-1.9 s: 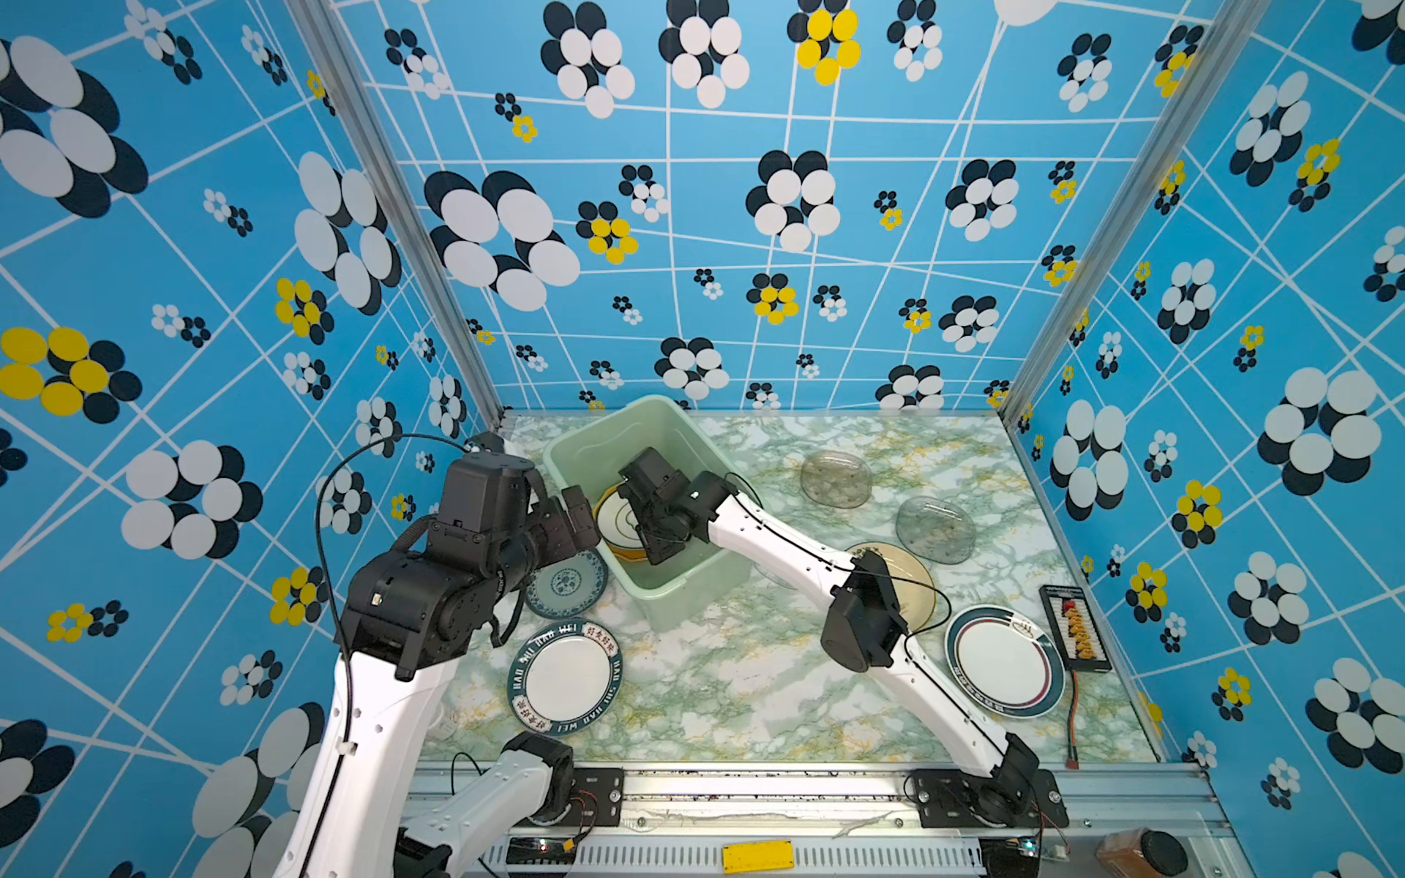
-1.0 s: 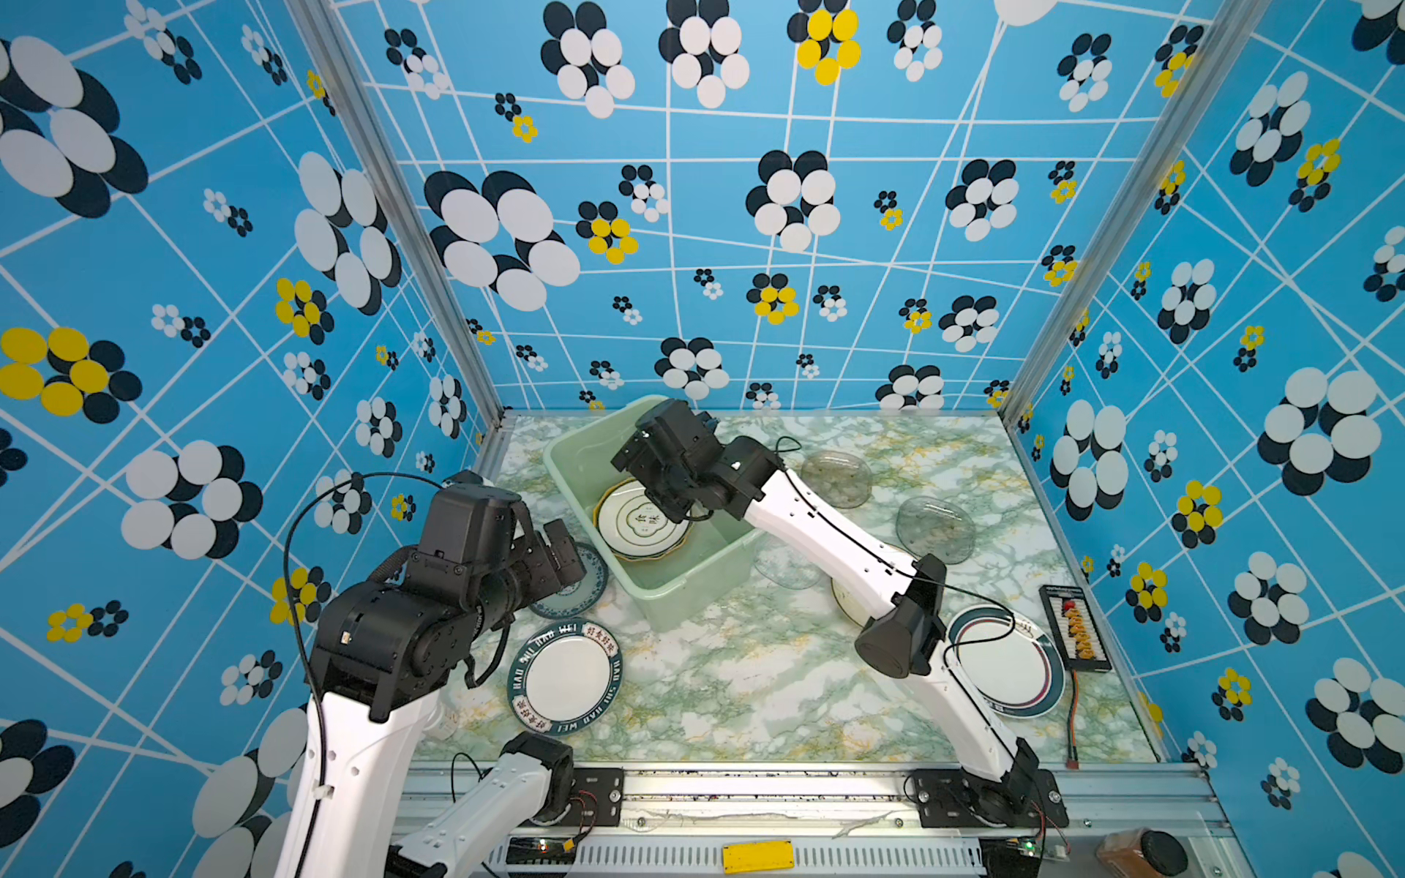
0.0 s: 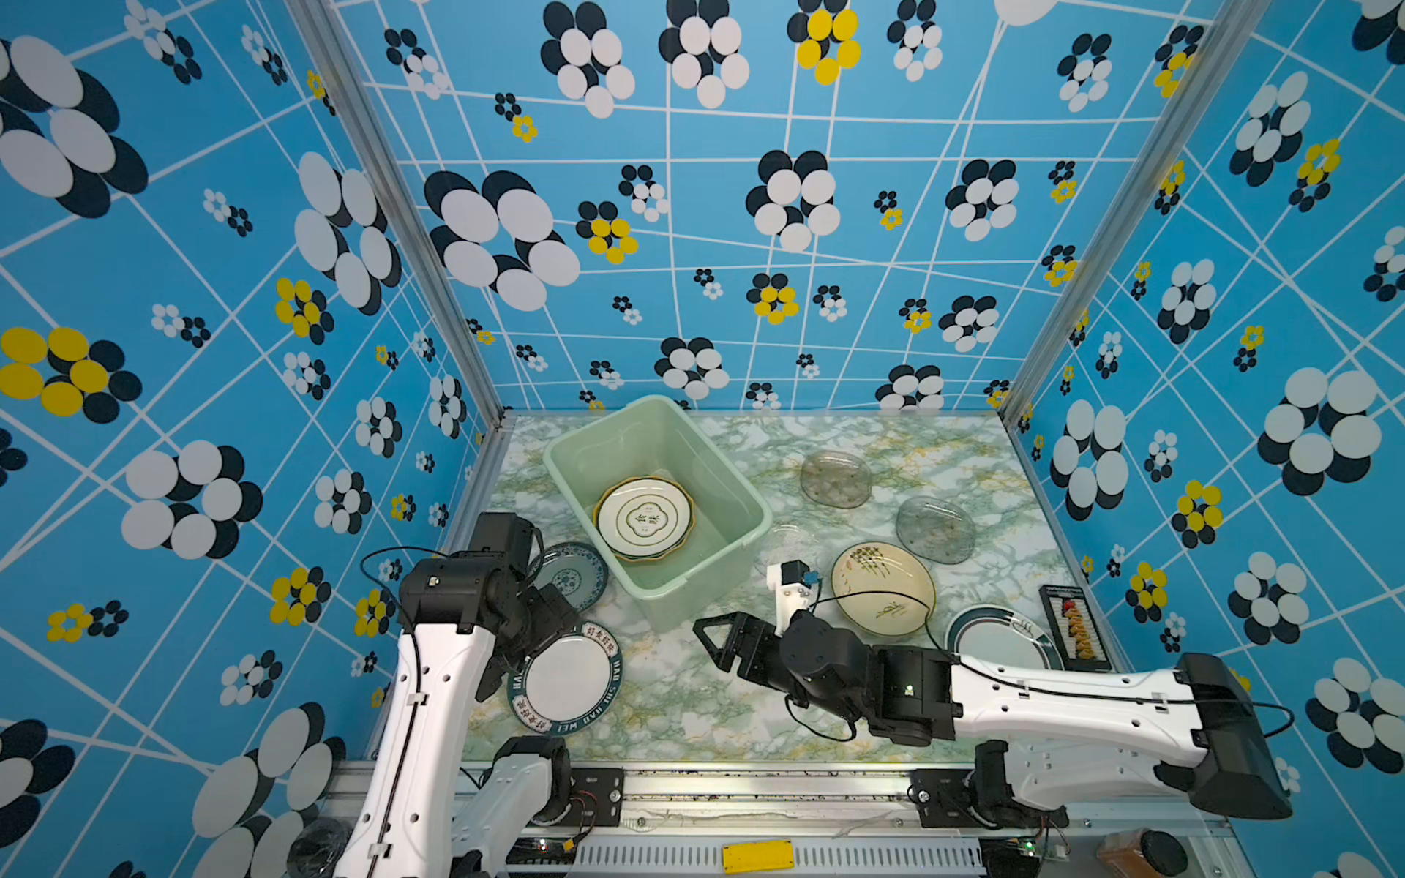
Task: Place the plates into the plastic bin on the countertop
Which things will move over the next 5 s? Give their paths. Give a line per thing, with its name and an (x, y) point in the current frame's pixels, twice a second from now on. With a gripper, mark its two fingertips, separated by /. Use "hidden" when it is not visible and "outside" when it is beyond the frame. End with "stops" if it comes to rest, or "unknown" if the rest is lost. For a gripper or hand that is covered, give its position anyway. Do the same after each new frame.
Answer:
white plate with lettered green rim: (566, 676) (566, 676) (566, 676) (566, 676) (563, 677) (558, 678) (555, 678) (565, 681) (588, 683) (648, 694) (735, 672)
robot's left gripper: (505, 671)/(562, 622) (505, 695)/(534, 633) (492, 686)/(519, 628) (482, 682)/(510, 626) (486, 686)/(513, 632) (493, 689)/(523, 637) (494, 685)/(525, 635) (490, 679)/(523, 630) (491, 657)/(530, 608) (505, 622)/(549, 576) (521, 589)/(568, 540)
robot's right gripper: (695, 627)/(729, 640) (652, 663)/(681, 685) (611, 675)/(637, 704) (600, 662)/(623, 695) (592, 655)/(613, 688) (594, 668)/(606, 686) (594, 678)/(596, 681) (592, 682)/(593, 684) (625, 689)/(626, 690) (687, 703)/(689, 705) (782, 686)/(783, 688)

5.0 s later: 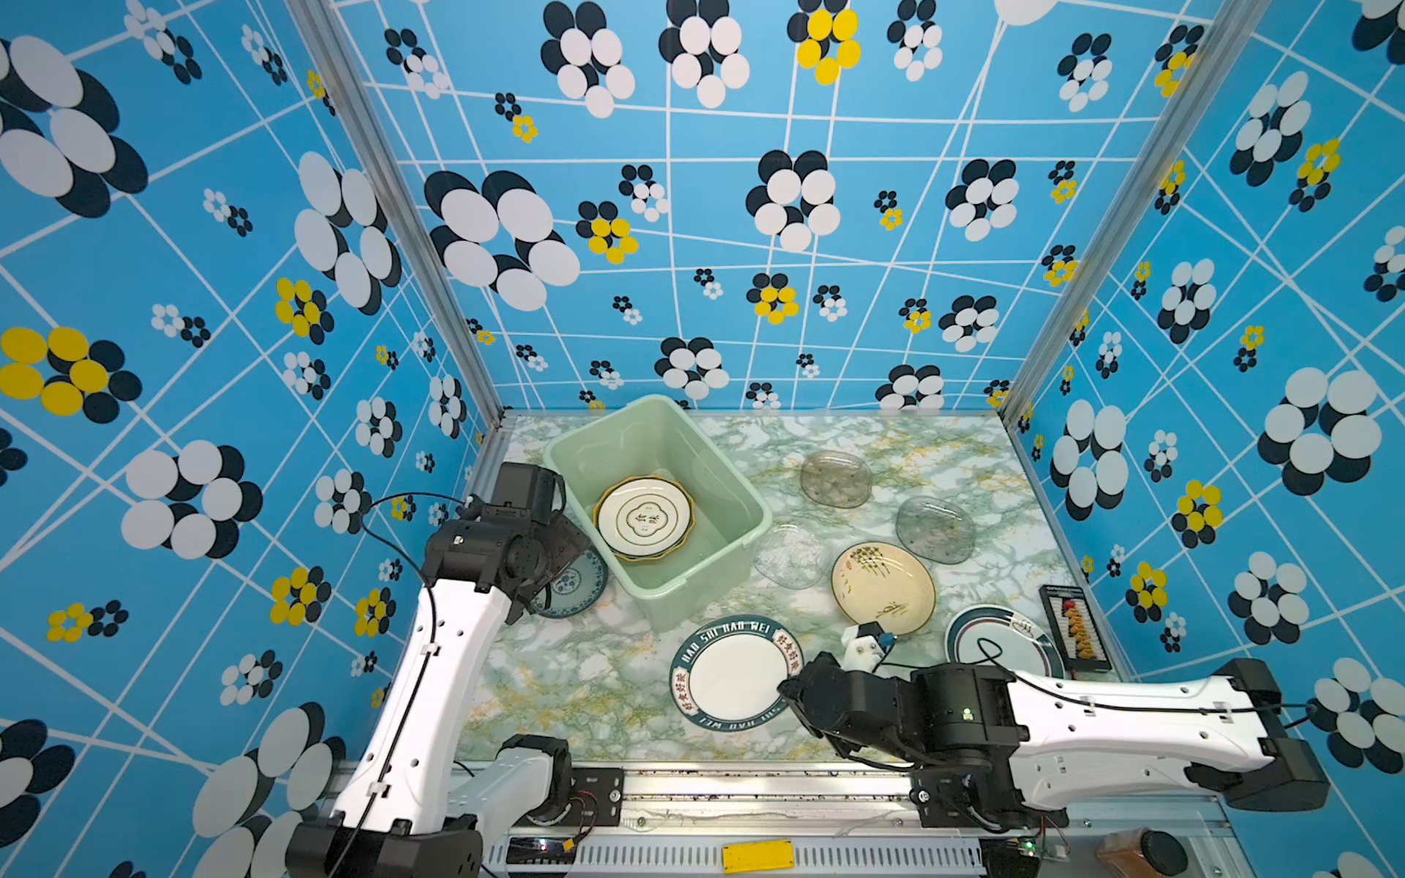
white plate with lettered green rim: (735, 672) (746, 595) (726, 513) (677, 493) (648, 485) (632, 503) (628, 505) (628, 507) stops
robot's left gripper: (521, 589)/(568, 540) (550, 568)/(600, 524) (547, 537)/(603, 501) (550, 525)/(609, 495) (551, 518)/(610, 489) (572, 514)/(631, 491) (559, 521)/(620, 499) (555, 524)/(617, 501) (554, 524)/(616, 501) stops
robot's right gripper: (781, 686)/(783, 688) (793, 608)/(794, 610) (768, 527)/(769, 529) (700, 493)/(701, 495) (674, 492)/(676, 493) (667, 513)/(669, 514) (665, 517)/(666, 519) (662, 523)/(664, 525) (658, 522)/(660, 526) (652, 528)/(658, 538) (640, 511)/(660, 550)

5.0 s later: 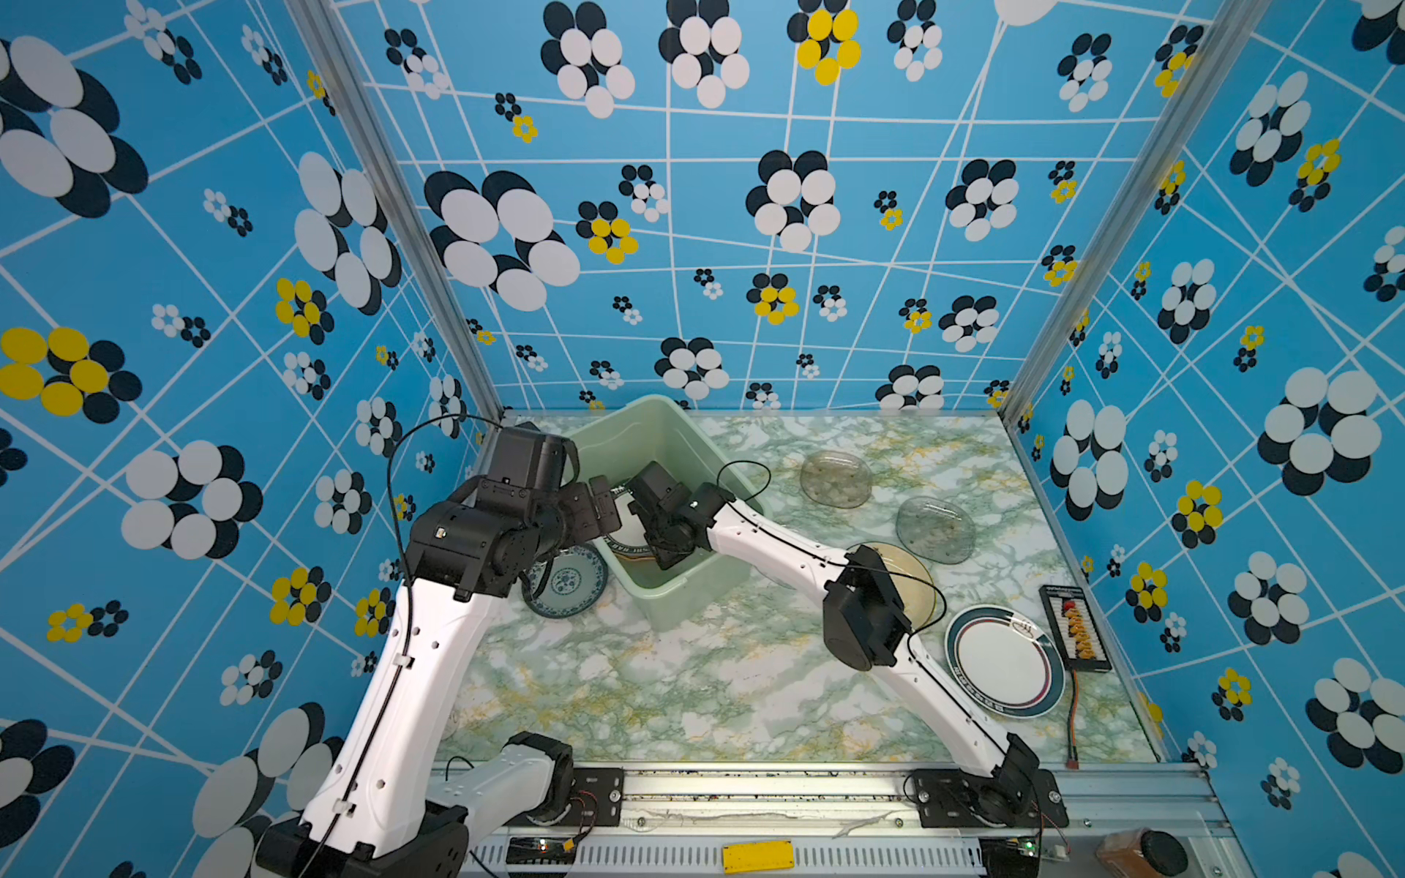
robot's left gripper: (544, 521)/(609, 499) (516, 516)/(585, 491) (511, 513)/(580, 487) (631, 539)/(679, 515) (815, 626)/(877, 618) (901, 658)/(963, 649) (935, 677)/(986, 671) (939, 671)/(978, 666) (944, 667)/(969, 664) (946, 665)/(957, 663) (948, 657)/(953, 656)
robot's right gripper: (640, 511)/(660, 550) (635, 504)/(660, 549) (635, 457)/(675, 497) (801, 449)/(838, 484) (955, 475)/(980, 513) (1041, 589)/(1081, 644) (1044, 585)/(1086, 641) (1036, 582)/(1072, 639) (1033, 579)/(1067, 635) stops

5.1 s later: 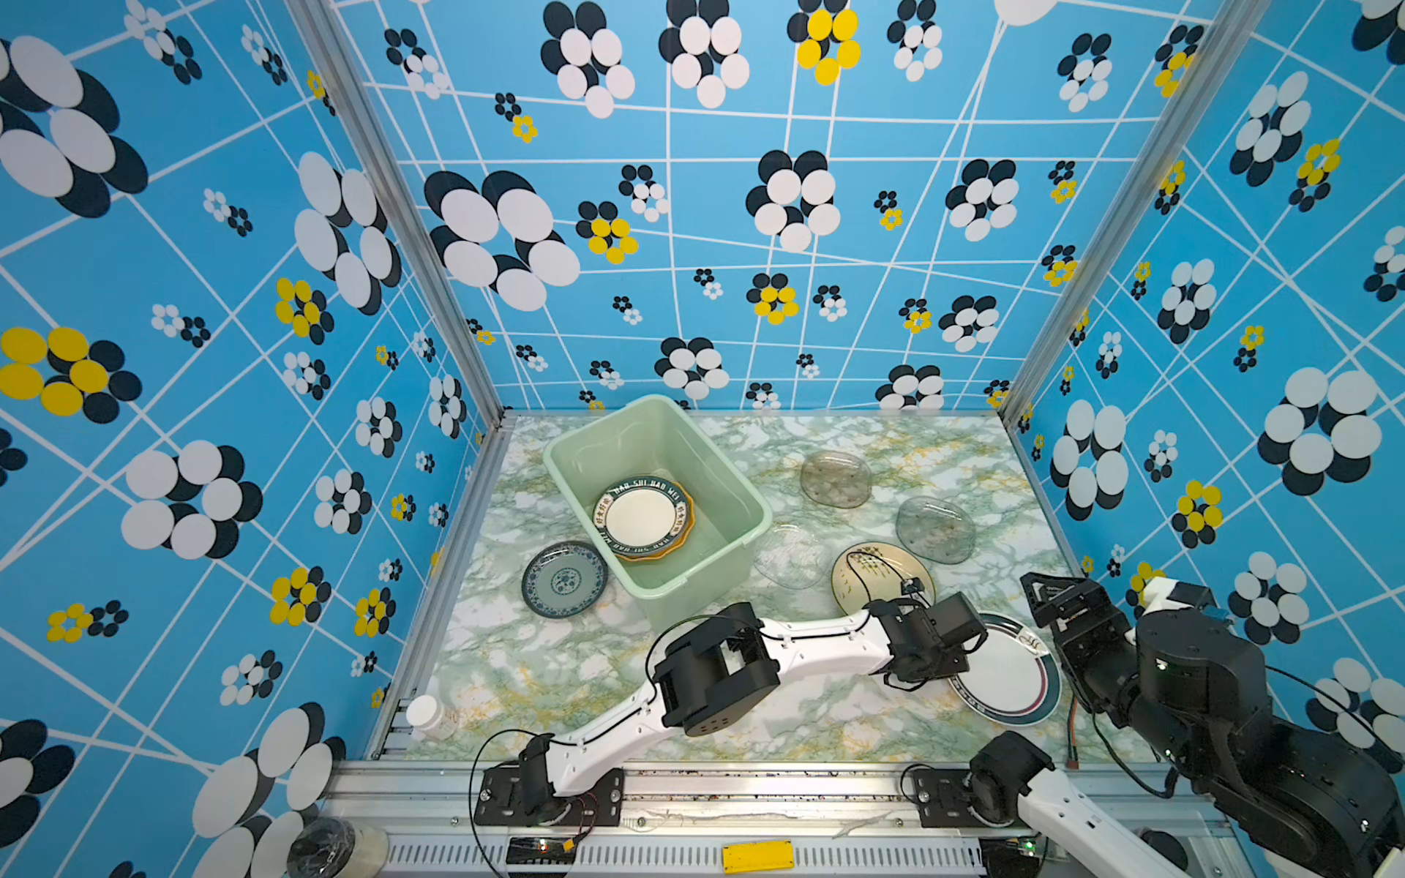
white plate with green and red rings: (1001, 667) (990, 665) (966, 654) (976, 603) (928, 514) (876, 447) (828, 468) (809, 465) (806, 470) (806, 466) (811, 457)
robot's left gripper: (946, 657)/(950, 656) (942, 647)/(945, 647) (924, 632)/(927, 631) (930, 589)/(932, 589) (871, 475)/(873, 474) (818, 452)/(820, 451) (767, 481)/(769, 479) (752, 480)/(754, 478) (752, 485)/(753, 484) (748, 484)/(750, 483) (717, 496)/(754, 467)
robot's right gripper: (1025, 576)/(1057, 634) (1025, 576)/(1055, 633) (1015, 577)/(1047, 634) (1004, 547)/(1028, 591) (988, 541)/(1013, 576) (936, 532)/(960, 562) (888, 486)/(907, 518) (859, 479)/(870, 501) (844, 473)/(851, 490) (848, 479)/(848, 480) (859, 473)/(860, 475)

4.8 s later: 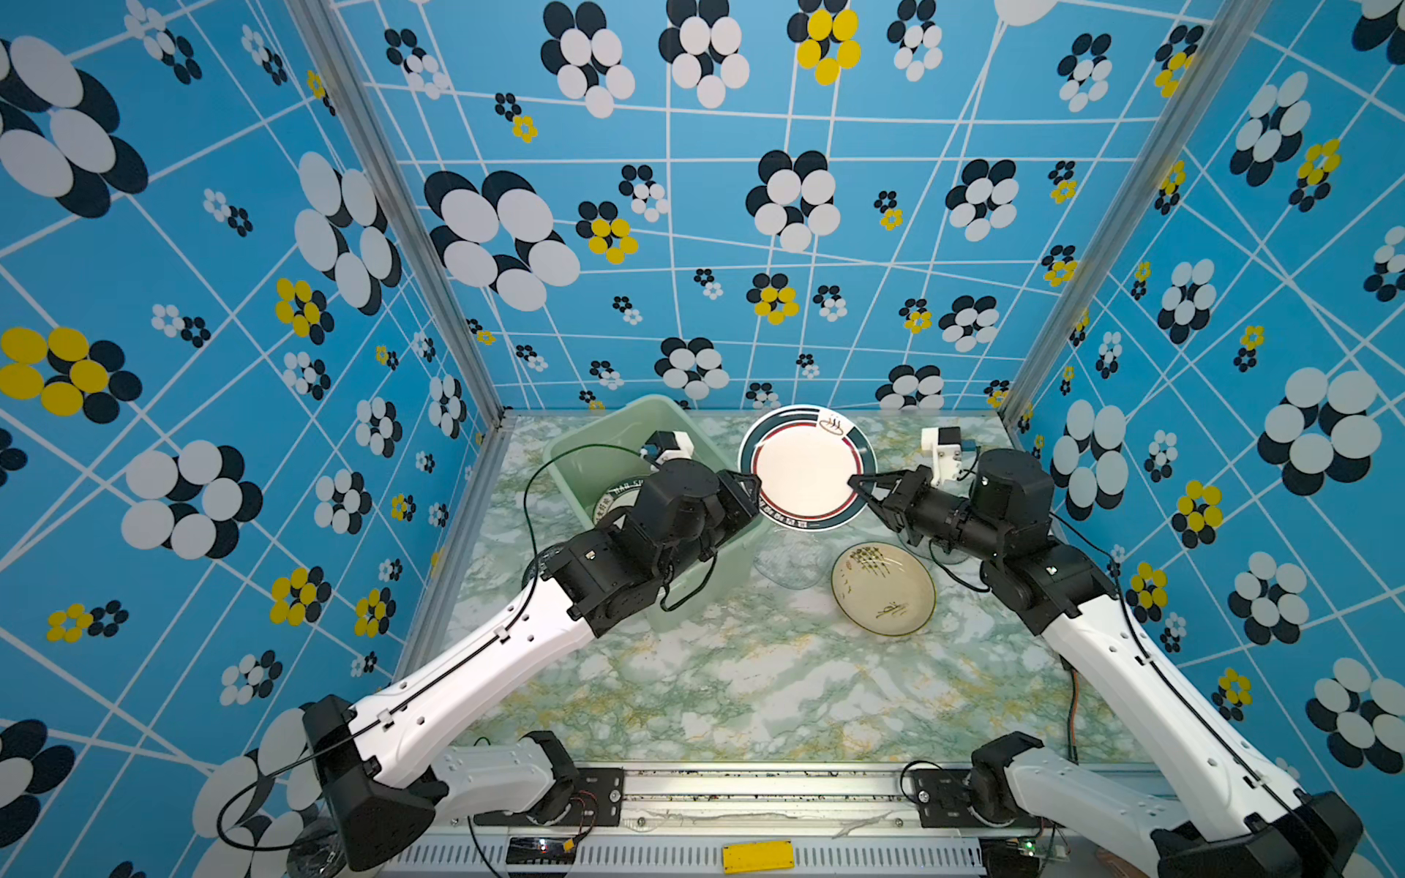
white plate with green and red rings: (806, 468) (819, 441) (777, 432) (712, 429) (652, 428) (639, 460) (643, 480) (642, 490) (640, 501) stops
robot's left gripper: (742, 488)/(757, 476) (641, 489)/(687, 458) (567, 505)/(621, 474) (558, 510)/(611, 477) (527, 520)/(583, 484) (495, 531)/(558, 496) (492, 537)/(556, 504) (491, 539)/(556, 507) (494, 535)/(560, 504) (490, 532)/(558, 501) (484, 527)/(553, 495)
robot's right gripper: (850, 480)/(851, 481) (863, 453)/(864, 455) (818, 447)/(819, 449) (740, 459)/(741, 461) (681, 452)/(681, 454) (671, 478)/(671, 481) (664, 496)/(665, 498) (663, 509)/(664, 511) (658, 514)/(659, 516) (654, 515)/(655, 522) (644, 511)/(648, 529)

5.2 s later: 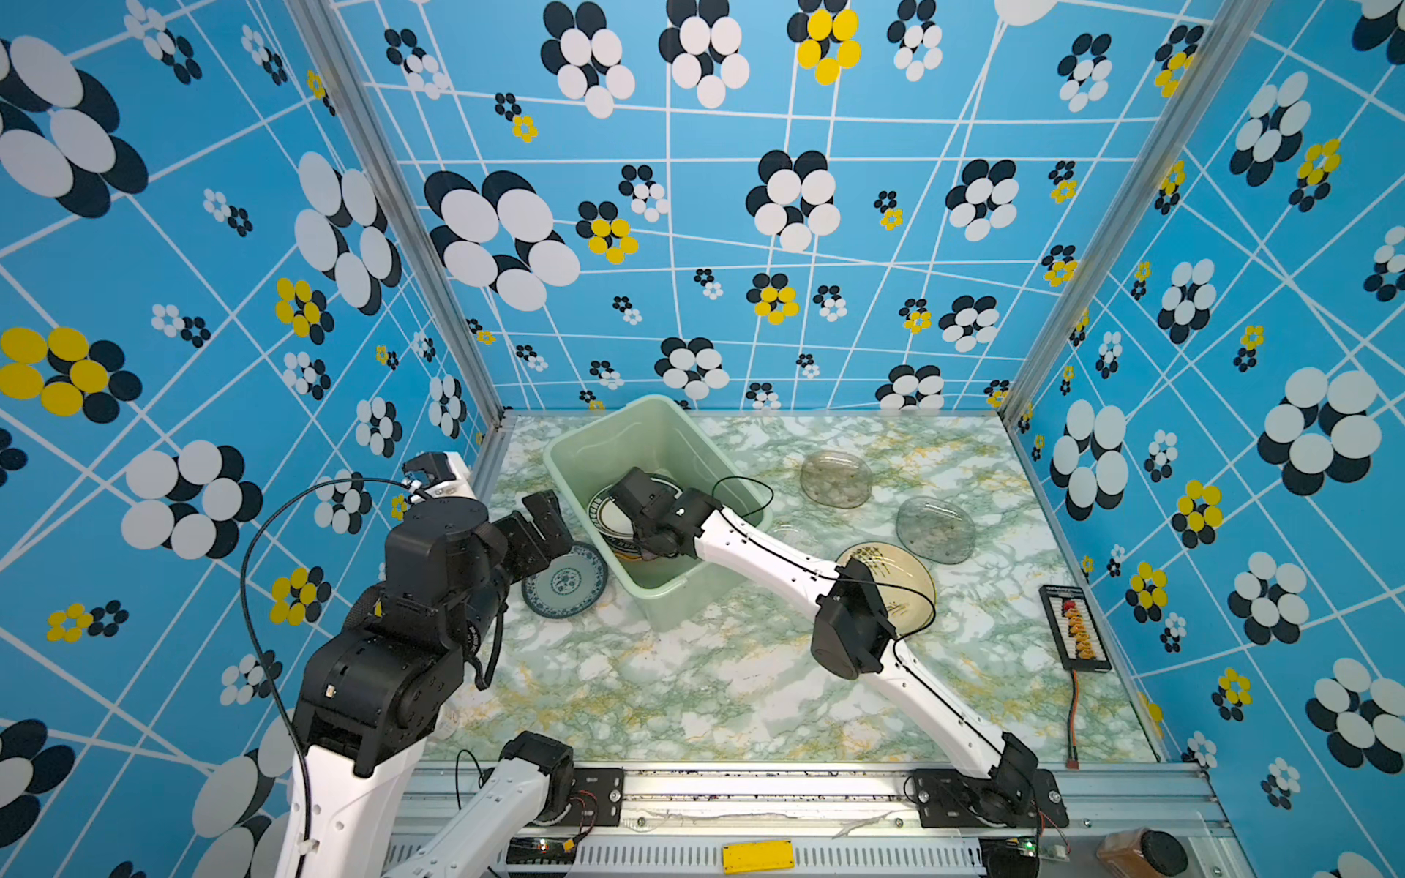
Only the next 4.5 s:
robot's left gripper: (484, 525)/(552, 493) (484, 524)/(552, 493) (484, 522)/(552, 490) (469, 518)/(539, 486) (456, 520)/(528, 487) (451, 520)/(526, 489) (502, 496)/(572, 477) (637, 501)/(703, 519) (847, 548)/(905, 609) (876, 564)/(922, 635)
robot's right gripper: (642, 512)/(648, 533) (641, 517)/(646, 543) (636, 499)/(645, 546) (641, 498)/(652, 549) (638, 490)/(651, 541) (632, 439)/(673, 484) (747, 411)/(814, 428) (892, 487)/(952, 501) (922, 549)/(964, 582) (914, 579)/(941, 620)

